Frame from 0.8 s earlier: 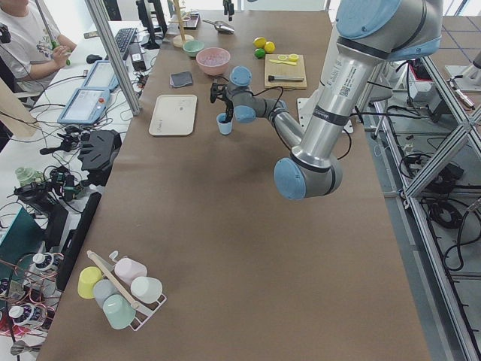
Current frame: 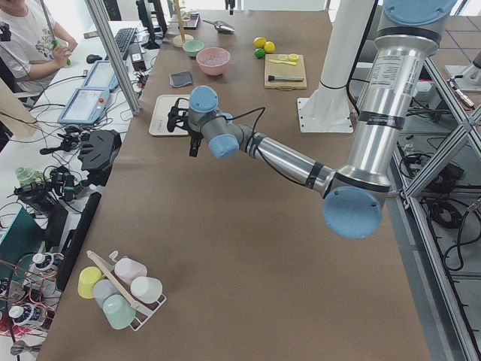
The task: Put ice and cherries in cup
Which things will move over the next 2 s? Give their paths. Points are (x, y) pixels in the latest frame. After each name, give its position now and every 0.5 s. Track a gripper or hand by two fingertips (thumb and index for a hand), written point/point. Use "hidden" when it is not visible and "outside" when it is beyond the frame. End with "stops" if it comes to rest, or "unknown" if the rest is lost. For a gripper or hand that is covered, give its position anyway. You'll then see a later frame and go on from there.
person's hand: (60, 46)/(70, 50) (60, 46)/(70, 49) (56, 47)/(66, 50) (50, 48)/(60, 51) (44, 49)/(53, 52)
robot's left gripper: (187, 165)/(193, 144) (186, 235)/(196, 212) (196, 247)/(206, 222) (186, 228)/(196, 203) (181, 223)/(192, 199)
robot's right gripper: (223, 4)/outside outside stops

